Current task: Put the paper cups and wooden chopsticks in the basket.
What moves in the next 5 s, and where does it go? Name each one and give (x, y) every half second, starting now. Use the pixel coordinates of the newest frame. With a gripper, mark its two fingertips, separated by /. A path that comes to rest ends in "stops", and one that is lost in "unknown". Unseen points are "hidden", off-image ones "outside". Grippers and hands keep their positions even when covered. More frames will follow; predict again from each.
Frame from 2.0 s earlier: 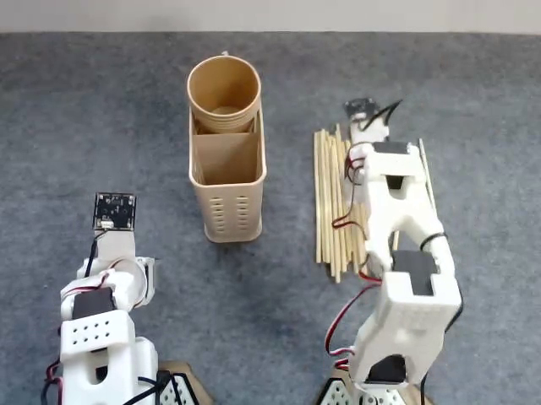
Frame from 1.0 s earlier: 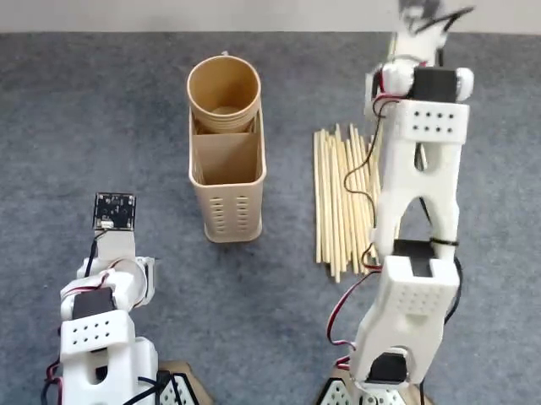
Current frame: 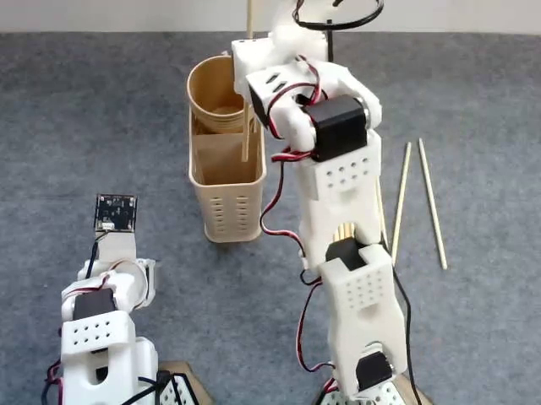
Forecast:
wooden chopstick: (248, 72) (242, 150) (247, 152) stops
wooden chopstick: (401, 206) (401, 206) hidden (401, 206) (401, 206) (401, 206) (401, 206) (403, 206) (398, 187) (384, 140) (370, 94)
wooden chopstick: (433, 204) (433, 204) (433, 204) (433, 204) hidden hidden (433, 204) (425, 204) (413, 186) (395, 139) (376, 92)
right gripper: (245, 46)/(255, 46) (249, 56)/(296, 46) (283, 57)/(331, 47) (308, 180)/(351, 167) (355, 188)/(394, 182) (402, 196)/(438, 197) (402, 187)/(434, 192) (402, 189)/(421, 192) (396, 173)/(409, 175) (381, 127)/(396, 131) (366, 82)/(383, 86)

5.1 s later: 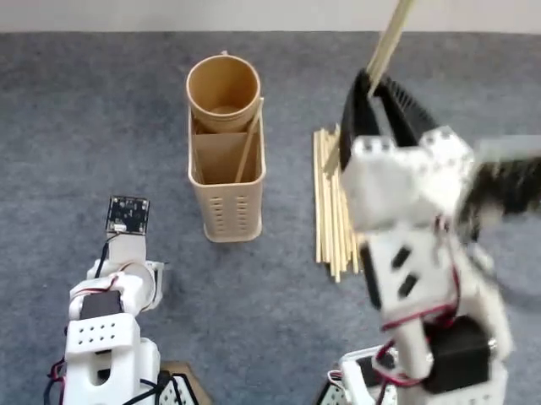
wooden chopstick: (367, 84) (279, 78) (253, 121) (254, 151) stops
wooden chopstick: (372, 83) (281, 78) (251, 134) (249, 178) (248, 181) (248, 181) (248, 181) (248, 181) (248, 181) hidden hidden
wooden chopstick: hidden (378, 205) (378, 205) hidden (378, 205) (380, 205) (383, 205) (383, 135) (323, 81) (256, 85) (252, 136)
right gripper: (363, 73)/(380, 78) (269, 67)/(286, 71) (250, 73)/(286, 68) (313, 127)/(357, 121) (360, 169)/(394, 167) (369, 185)/(394, 184) (377, 193)/(391, 193) (377, 134)/(389, 134) (314, 78)/(331, 81) (247, 84)/(265, 85) (246, 94)/(285, 81)

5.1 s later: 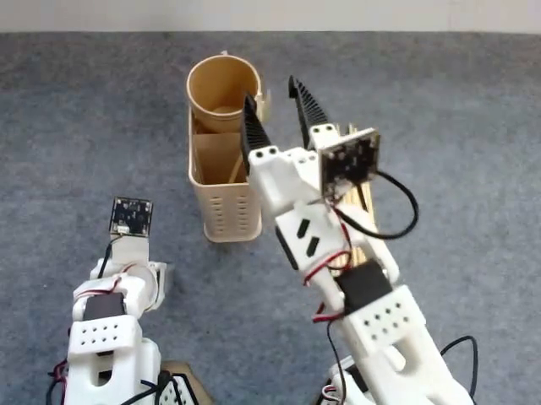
wooden chopstick: hidden (249, 174) (247, 167) (245, 162) stops
wooden chopstick: (370, 201) hidden hidden (370, 201) (372, 201) (375, 188) (376, 123) (284, 87) (234, 98) (221, 141) (206, 167)
wooden chopstick: (364, 192) hidden hidden (364, 192) (366, 192) (368, 180) (373, 118) (285, 83) (236, 95) (223, 146) (208, 183)
right gripper: (248, 95)/(292, 78) (336, 131)/(356, 131) (355, 172)/(379, 172) (371, 206)/(396, 206) (371, 208)/(388, 208) (370, 201)/(381, 200) (367, 152)/(379, 152) (274, 105)/(291, 105) (227, 98)/(254, 90) (246, 114)/(284, 96) (324, 167)/(358, 160)

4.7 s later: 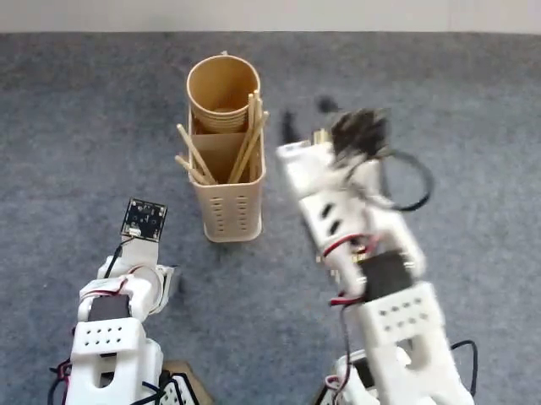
wooden chopstick: hidden (358, 208) (358, 208) (359, 174) (342, 167) (300, 274) (275, 338) stops
wooden chopstick: hidden (350, 207) (354, 207) (356, 173) (355, 123) hidden hidden hidden (304, 208) stops
wooden chopstick: hidden hidden hidden hidden (336, 93) (271, 72) (227, 82) (214, 139) (207, 173) stops
right gripper: (287, 114)/(325, 100) (348, 202)/(380, 200) (350, 214)/(375, 213) (354, 191)/(371, 190) (327, 135)/(343, 134) (260, 81)/(277, 81) (221, 60)/(244, 57) (224, 89)/(258, 77) (253, 129)/(292, 115) (322, 185)/(358, 179) (329, 212)/(360, 209)

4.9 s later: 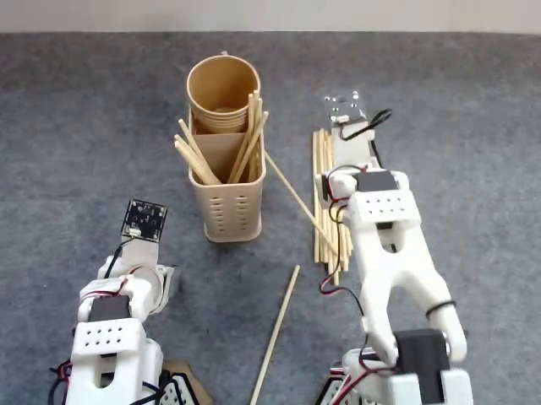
wooden chopstick: (304, 208) (305, 214) (304, 217) (302, 218) (301, 219) stops
wooden chopstick: (340, 204) (342, 207) (344, 208) (344, 208) (345, 208) (345, 208) (344, 208) (344, 209) (342, 207) (340, 201) (358, 149)
wooden chopstick: (336, 202) (339, 209) (339, 211) (339, 212) (338, 212) (338, 213) (338, 213) (337, 213) (338, 211) (341, 207) (358, 149)
wooden chopstick: (344, 189) (346, 196) (348, 200) (349, 201) (350, 202) (350, 202) (350, 202) (350, 202) (351, 202) (353, 201) (358, 200)
right gripper: (328, 211)/(360, 208) (334, 217)/(359, 214) (340, 217)/(363, 215) (347, 214)/(370, 212) (353, 211)/(377, 210) (355, 209)/(379, 208) (350, 215)/(375, 214) (343, 225)/(368, 223) (340, 229)/(362, 227) (343, 224)/(358, 223) (356, 162)/(370, 162)

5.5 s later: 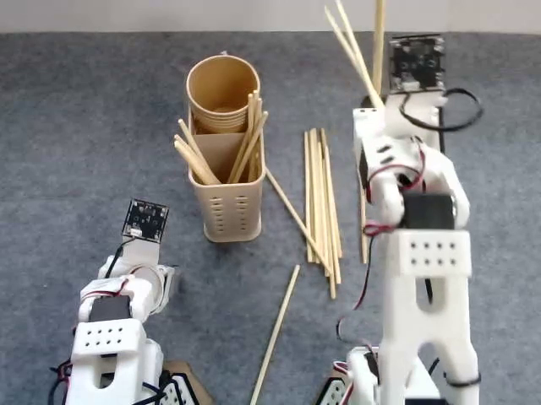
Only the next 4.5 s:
wooden chopstick: (375, 97) (292, 51) (221, 84) (215, 88) (205, 121) (200, 143) stops
wooden chopstick: (374, 91) (289, 46) (221, 79) (223, 92) (234, 152) (240, 225) (238, 285) stops
wooden chopstick: (363, 199) hidden (363, 199) (363, 199) (363, 199) hidden hidden hidden hidden (356, 68)
right gripper: (369, 100)/(383, 100) (265, 24)/(282, 17) (206, 73)/(223, 69) (227, 109)/(242, 104) (246, 115)/(272, 107) (283, 150)/(316, 142) (333, 218)/(366, 213) (346, 223)/(367, 220) (360, 175)/(373, 175) (348, 66)/(361, 69)

